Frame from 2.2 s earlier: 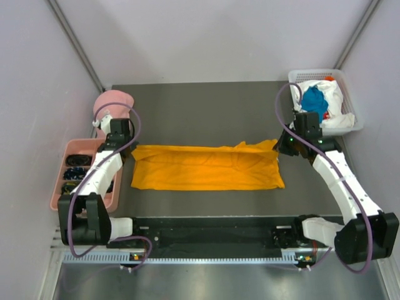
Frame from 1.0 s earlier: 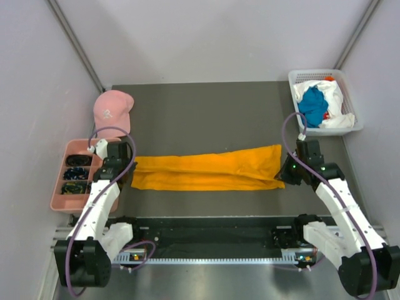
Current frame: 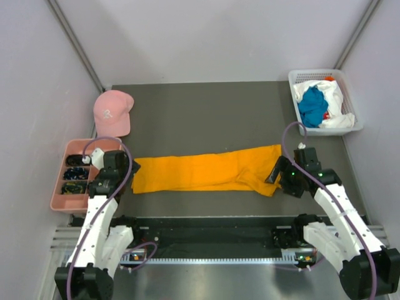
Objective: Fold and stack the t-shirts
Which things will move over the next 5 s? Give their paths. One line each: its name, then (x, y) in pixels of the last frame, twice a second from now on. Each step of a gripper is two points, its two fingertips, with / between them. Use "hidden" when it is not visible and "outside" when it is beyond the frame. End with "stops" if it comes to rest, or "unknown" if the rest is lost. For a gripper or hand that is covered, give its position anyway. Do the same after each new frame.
robot's left gripper: (122, 181)/(134, 166) (122, 166)/(135, 153) (125, 163)/(135, 152) (128, 162)/(136, 153) (130, 159)/(137, 153) (132, 164)/(139, 158) (132, 166)/(139, 160) (134, 165)/(138, 161) (136, 164)/(136, 164) (132, 155)/(132, 155) (128, 161)/(134, 156)
robot's right gripper: (267, 181)/(283, 190) (267, 168)/(283, 177) (260, 166)/(276, 174) (258, 174)/(274, 182) stops

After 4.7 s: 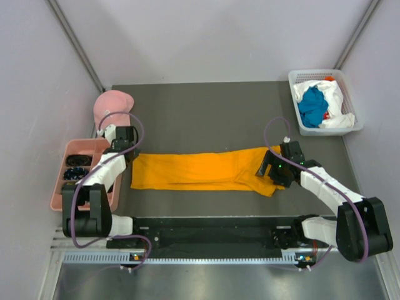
robot's left gripper: (131, 155)/(131, 155) (124, 162)/(136, 151) (126, 142)/(140, 130) (166, 155)/(181, 150) (211, 158)/(224, 161) (232, 170)/(241, 174) (241, 173)/(247, 177) (244, 168)/(250, 172) (241, 170)/(246, 173) (243, 172)/(243, 172) (243, 172)/(243, 172)
robot's right gripper: (257, 174)/(273, 182) (257, 174)/(273, 182) (257, 174)/(274, 181) (259, 161)/(277, 168) (263, 166)/(281, 174) (265, 170)/(283, 178) (265, 175)/(282, 183) (265, 175)/(282, 183) (264, 176)/(281, 185) (265, 180)/(279, 187) (267, 184)/(276, 188)

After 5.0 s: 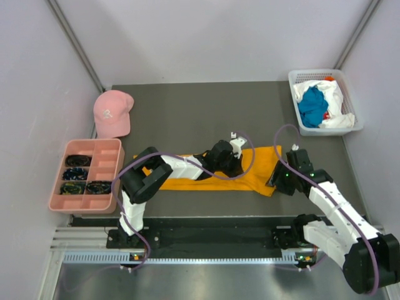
robot's left gripper: (243, 172)/(243, 172) (243, 172)/(243, 172) (242, 172)/(242, 172) (241, 170)/(241, 170) (238, 170)/(238, 170) (237, 174)/(237, 174) (232, 173)/(236, 174) (222, 170)/(234, 174) (213, 151)/(229, 157) (208, 152)/(224, 157) (208, 152)/(223, 158)
robot's right gripper: (267, 184)/(276, 189) (269, 185)/(276, 189) (272, 188)/(272, 188) (272, 178)/(272, 178) (271, 171)/(271, 171) (271, 165)/(271, 165) (272, 162)/(272, 162) (269, 161)/(275, 163) (267, 151)/(280, 155) (268, 164)/(281, 169) (271, 171)/(284, 176)

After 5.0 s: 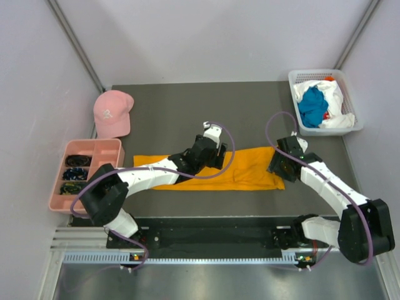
orange t-shirt: (209, 171) (209, 171) (209, 170) (207, 168) (202, 158) (203, 144) (207, 140) stops
robot's left gripper: (208, 152)/(223, 157) (205, 153)/(220, 158) (205, 153)/(220, 159) (203, 154)/(218, 160) (198, 152)/(214, 157) (193, 153)/(208, 158) (189, 155)/(205, 159) (188, 156)/(204, 160) (183, 160)/(198, 165) (181, 170)/(194, 176) (180, 170)/(191, 174)
robot's right gripper: (271, 171)/(284, 176) (269, 173)/(282, 179) (268, 172)/(277, 176) (270, 172)/(270, 172) (259, 143)/(259, 143) (252, 117)/(252, 117) (251, 110)/(252, 110) (258, 105)/(265, 107) (262, 101)/(273, 103) (259, 107)/(272, 110) (261, 106)/(274, 109)

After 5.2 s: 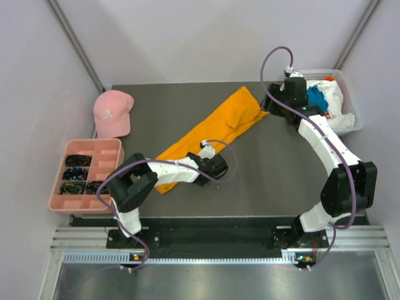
orange t-shirt: (209, 138) (209, 138) (209, 138) (211, 141) (218, 153) (228, 160) stops
robot's left gripper: (179, 170)/(189, 175) (181, 173)/(186, 176) (184, 176)/(184, 176) (189, 178)/(189, 178) (215, 196)/(215, 196) (237, 206)/(237, 206) (234, 195)/(242, 205) (215, 157)/(229, 166) (211, 124)/(224, 126) (216, 104)/(226, 105) (219, 114)/(227, 115)
robot's right gripper: (261, 105)/(274, 108) (261, 106)/(274, 110) (262, 111)/(275, 114) (262, 111)/(275, 114) (262, 111)/(275, 114) (265, 111)/(278, 114) (266, 111)/(280, 114) (271, 108)/(285, 112) (271, 113)/(285, 117) (265, 128)/(278, 132) (266, 129)/(279, 133)

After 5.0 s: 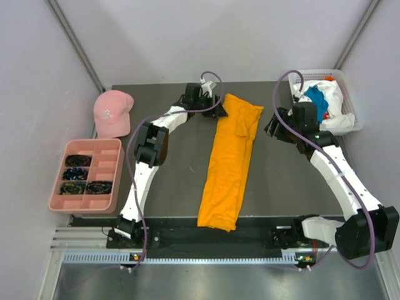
orange t-shirt: (230, 161) (229, 161) (224, 153) (219, 146) (217, 143) stops
robot's left gripper: (219, 114)/(227, 115) (223, 114)/(223, 114) (211, 105)/(211, 105) (198, 100)/(202, 98) (190, 104)/(202, 98) (196, 138)/(212, 137) (186, 175)/(202, 176) (194, 193)/(209, 194) (198, 196)/(213, 198) stops
robot's right gripper: (266, 129)/(279, 133) (266, 134)/(279, 138) (266, 136)/(279, 140) (266, 136)/(279, 140) (264, 138)/(277, 142) (244, 163)/(264, 166) (239, 183)/(256, 188) (232, 192)/(245, 196) (230, 196)/(238, 199) stops

